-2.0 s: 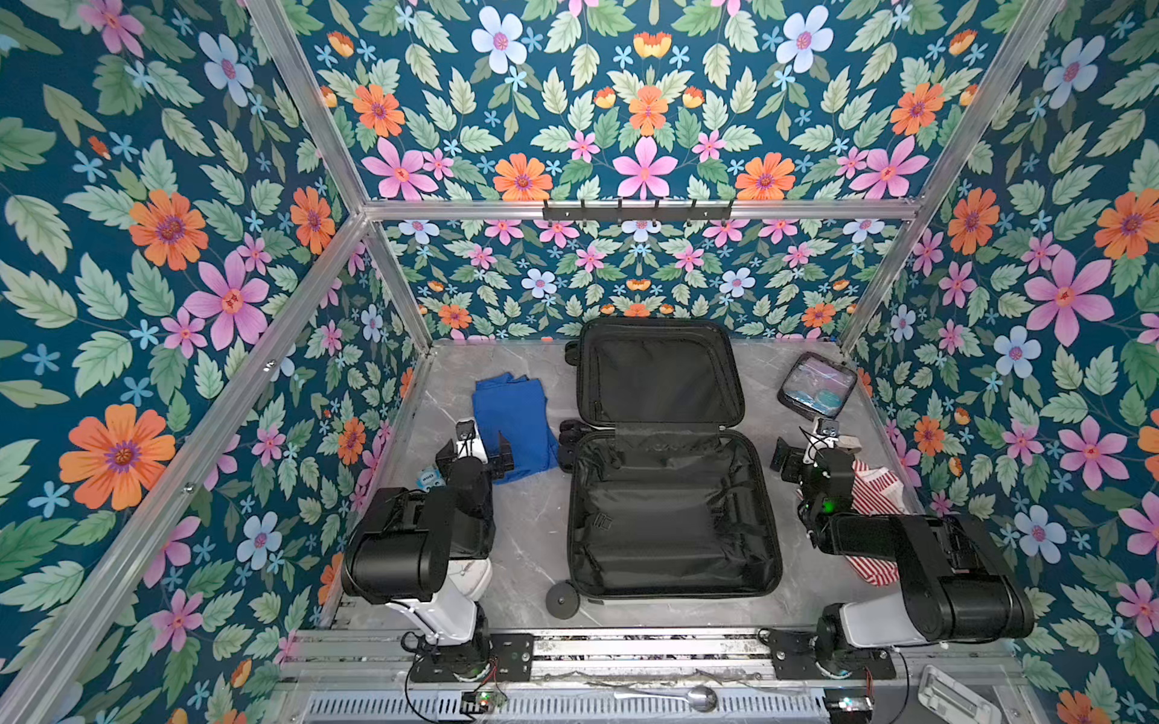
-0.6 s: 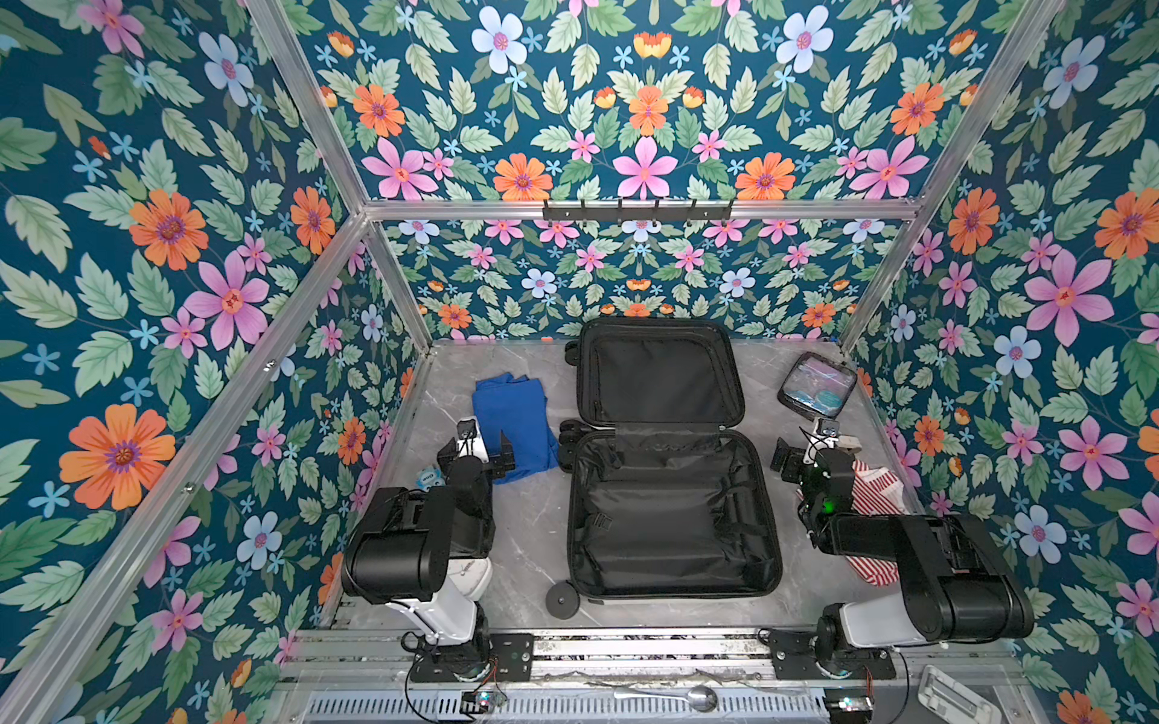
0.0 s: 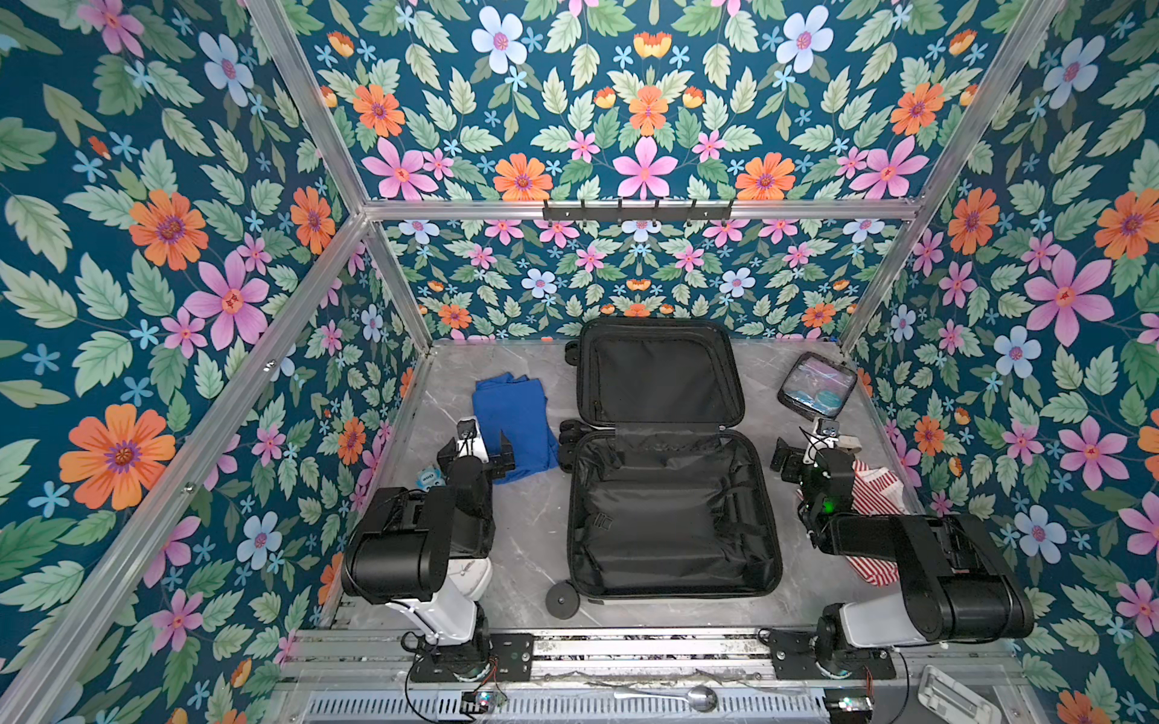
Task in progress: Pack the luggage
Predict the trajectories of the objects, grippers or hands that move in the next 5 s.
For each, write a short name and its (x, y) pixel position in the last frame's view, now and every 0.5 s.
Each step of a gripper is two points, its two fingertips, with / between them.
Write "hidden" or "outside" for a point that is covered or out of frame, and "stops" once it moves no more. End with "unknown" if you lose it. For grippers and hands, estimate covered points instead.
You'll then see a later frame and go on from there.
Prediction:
red and white striped shirt: (869, 521) (869, 521) (869, 521) (866, 519) (858, 521) (858, 521) (855, 520) (851, 518) (846, 516) stops
robot's left gripper: (454, 439)/(498, 432) (454, 439)/(498, 432) (454, 439)/(499, 432) (433, 421)/(479, 407) (431, 403)/(471, 377) (526, 418)/(563, 405) (591, 435)/(626, 431) (586, 435)/(621, 430) (585, 434)/(621, 429) (586, 436)/(622, 432) (606, 413)/(643, 411)
robot's right gripper: (781, 441)/(825, 448) (781, 441)/(825, 448) (781, 441)/(825, 448) (799, 419)/(846, 429) (825, 437)/(867, 465) (801, 475)/(837, 502) (808, 476)/(832, 500) (798, 479)/(819, 498) (788, 483)/(796, 489) (786, 496)/(791, 500) (814, 467)/(837, 491)

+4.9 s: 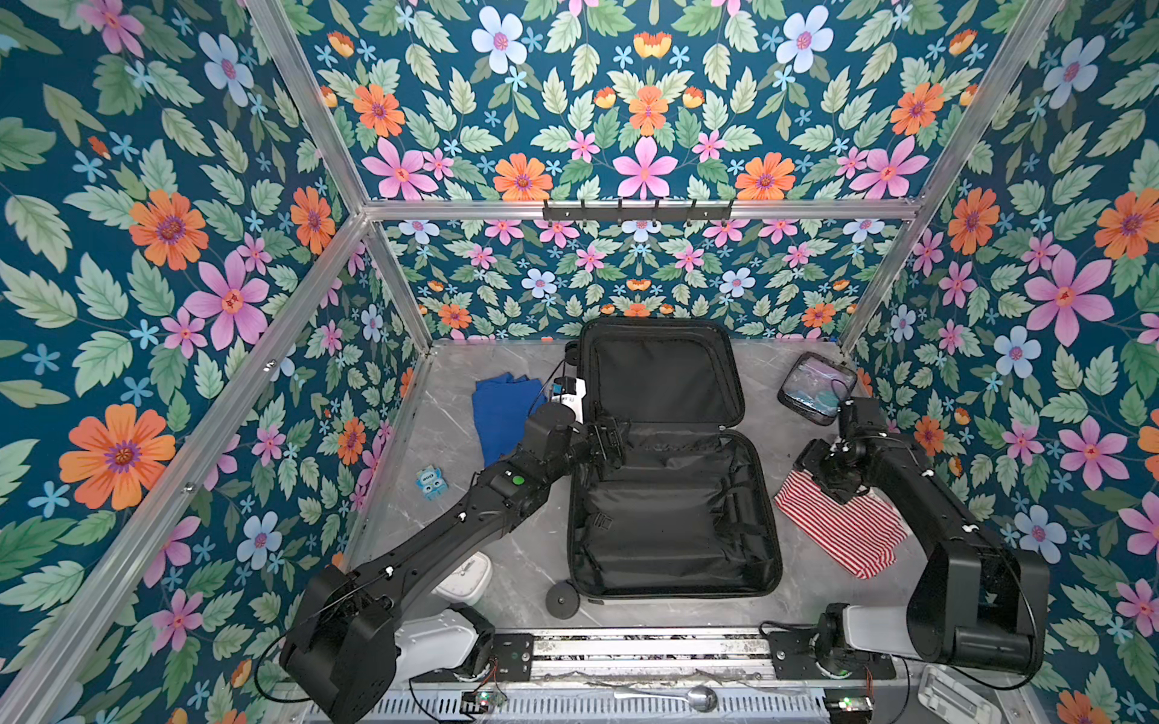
black suitcase: (665, 462) (665, 462) (665, 462) (662, 461) (645, 458) (621, 458) (606, 458) (600, 458) stops
blue folded shirt: (514, 427) (514, 427) (514, 427) (513, 427) (503, 427) (484, 424) (473, 424) stops
robot's left gripper: (595, 426)/(631, 422) (719, 406)/(754, 419) (788, 443)/(822, 462) (788, 447)/(818, 460) (765, 431)/(793, 441) (735, 427)/(762, 435) (724, 421)/(755, 430) (637, 396)/(671, 398) (515, 456)/(555, 448) (500, 466)/(537, 458) (600, 422)/(638, 424)
robot's right gripper: (796, 468)/(822, 488) (865, 491)/(882, 527) (864, 513)/(878, 550) (865, 512)/(879, 546) (842, 494)/(860, 525) (767, 479)/(791, 501) (736, 498)/(759, 520) (712, 516)/(738, 533) (709, 513)/(736, 530) (704, 508)/(731, 525) (767, 478)/(794, 502)

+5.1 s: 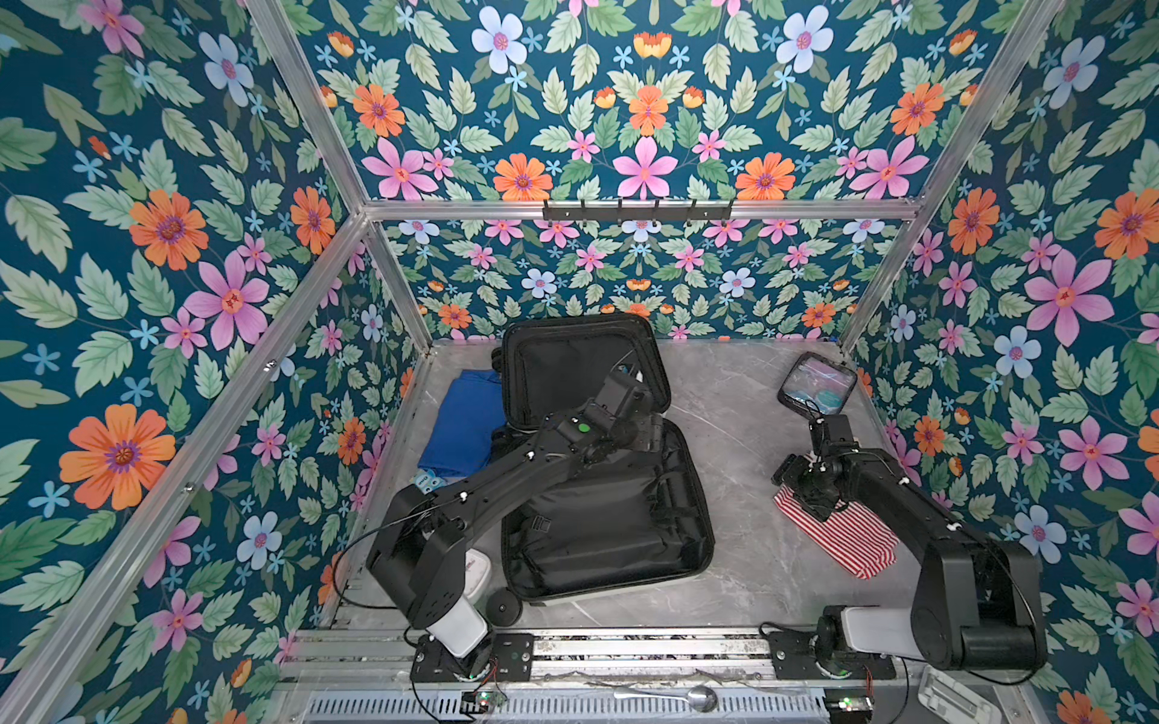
red and white striped shirt: (837, 512) (824, 505) (808, 509) (806, 507) (806, 507) (804, 507) (799, 498) (793, 488) (761, 485) (688, 494) (616, 503)
robot's left gripper: (625, 423)/(661, 426) (656, 415)/(692, 420) (693, 408)/(725, 419) (754, 448)/(784, 462) (760, 473)/(792, 486) (751, 477)/(786, 491) (768, 482)/(792, 491) (780, 493)/(780, 493) (778, 454)/(780, 455) (693, 434)/(695, 435) (595, 508)/(597, 508)
robot's right gripper: (773, 482)/(801, 505) (749, 482)/(776, 500) (749, 489)/(776, 507) (838, 503)/(855, 537) (839, 513)/(856, 548) (835, 512)/(851, 546) (823, 506)/(832, 532) (823, 516)/(823, 516) (805, 467)/(806, 468) (707, 432)/(707, 432) (635, 486)/(636, 487)

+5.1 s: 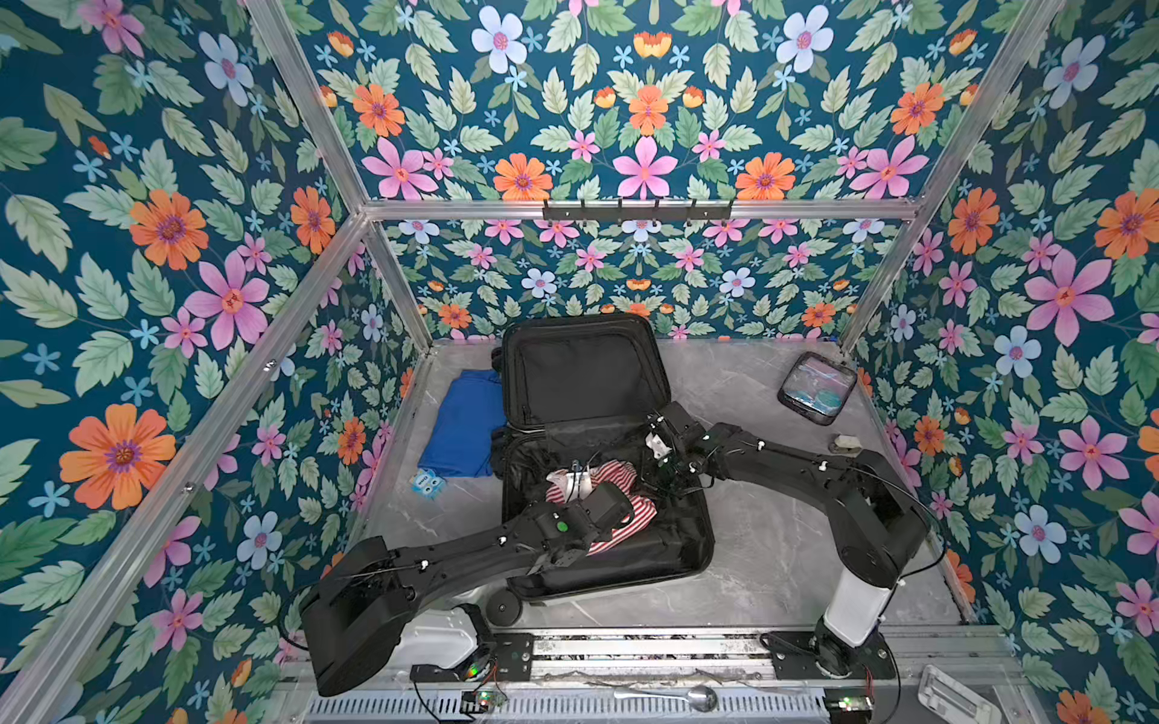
black suitcase: (596, 458) (596, 458) (596, 458) (596, 458) (604, 456) (619, 454) (662, 451) (688, 451) stops
red and white striped shirt: (601, 505) (594, 512) (592, 510) (592, 510) (599, 506) (613, 502) (653, 498) (677, 498) stops
robot's left gripper: (588, 514)/(591, 513) (563, 521)/(588, 515) (549, 468)/(586, 461) (485, 475)/(522, 461) (499, 488)/(522, 479) (536, 478)/(544, 476) (584, 469)/(590, 468) (595, 468)/(612, 466) (518, 451)/(543, 440) (475, 430)/(495, 418) (484, 449)/(499, 439)
robot's right gripper: (633, 491)/(634, 492) (632, 493)/(651, 499) (646, 457)/(676, 464) (677, 462)/(709, 467) (686, 466)/(695, 468) (709, 466)/(710, 467) (755, 471)/(756, 471) (769, 459)/(787, 470) (778, 432)/(805, 447) (687, 464)/(716, 464) (662, 464)/(691, 462)

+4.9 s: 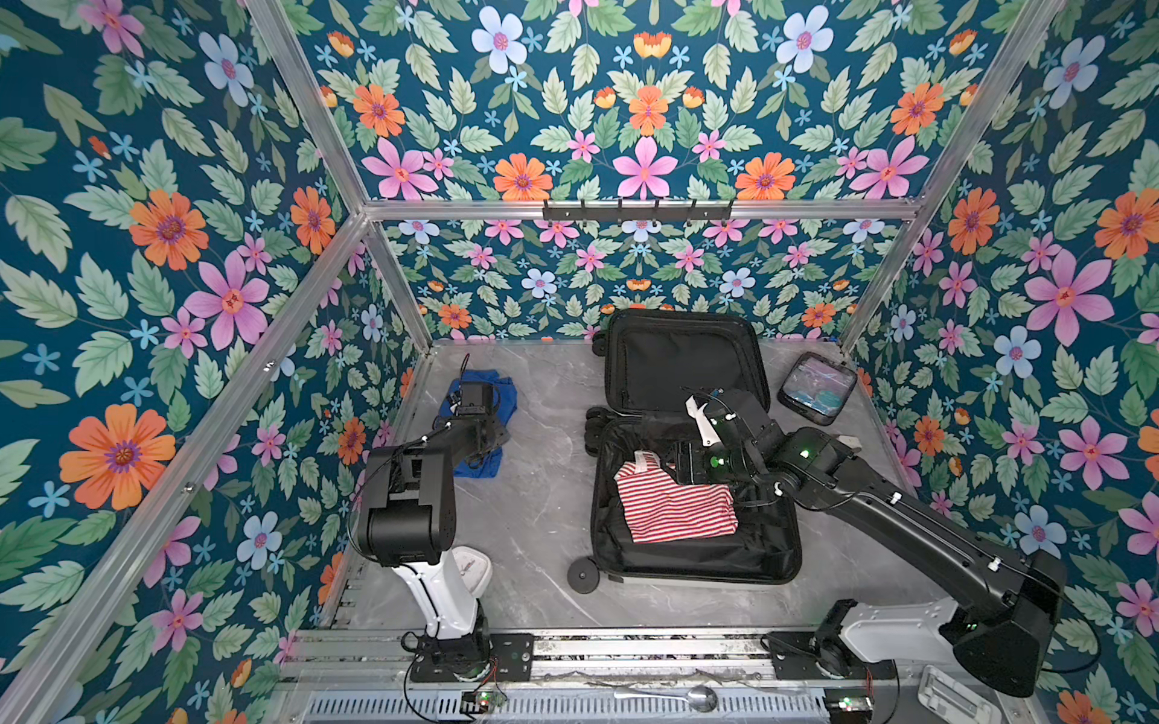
blue folded shirt: (471, 424) (491, 427) (501, 435) (511, 443) (522, 451) (519, 466) (516, 478) stops
robot's left gripper: (480, 446)/(496, 435) (512, 454)/(527, 445) (547, 452)/(568, 439) (511, 413)/(529, 403) (496, 432)/(510, 422) (486, 466)/(499, 450) (464, 430)/(488, 410) (454, 442)/(479, 422) (455, 446)/(481, 426) (461, 446)/(482, 430) (482, 451)/(485, 448)
robot's right gripper: (662, 464)/(690, 463) (663, 456)/(693, 455) (660, 451)/(692, 450) (614, 465)/(644, 461) (558, 492)/(584, 486) (532, 486)/(555, 482) (536, 498)/(562, 501) (545, 502)/(576, 510) (533, 495)/(571, 506) (535, 494)/(567, 505) (541, 484)/(552, 487)

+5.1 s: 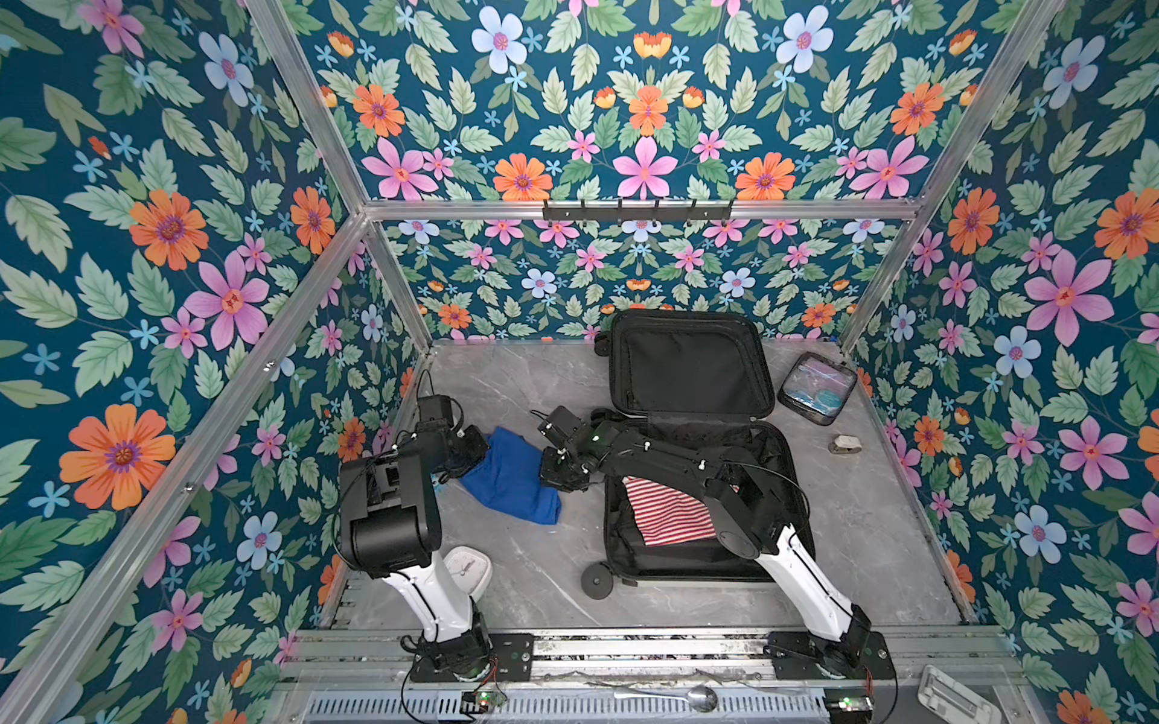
blue folded shirt: (511, 476) (523, 468) (575, 467) (636, 469) (682, 495) (689, 509) stops
robot's left gripper: (485, 452)/(486, 452) (486, 437)/(487, 436) (510, 423)/(511, 422) (595, 439)/(596, 439) (644, 471)/(645, 471) (627, 478)/(644, 463) (649, 444)/(665, 436) (648, 486)/(660, 482) (655, 432)/(679, 427) (565, 403)/(596, 393) (574, 424)/(604, 414)
robot's right gripper: (542, 482)/(548, 484) (537, 464)/(538, 465) (573, 457)/(574, 457) (673, 466)/(674, 466) (723, 490)/(724, 490) (725, 492)/(752, 502) (743, 474)/(776, 485) (740, 514)/(752, 519) (749, 455)/(779, 469) (827, 398)/(850, 432) (850, 385)/(864, 415)

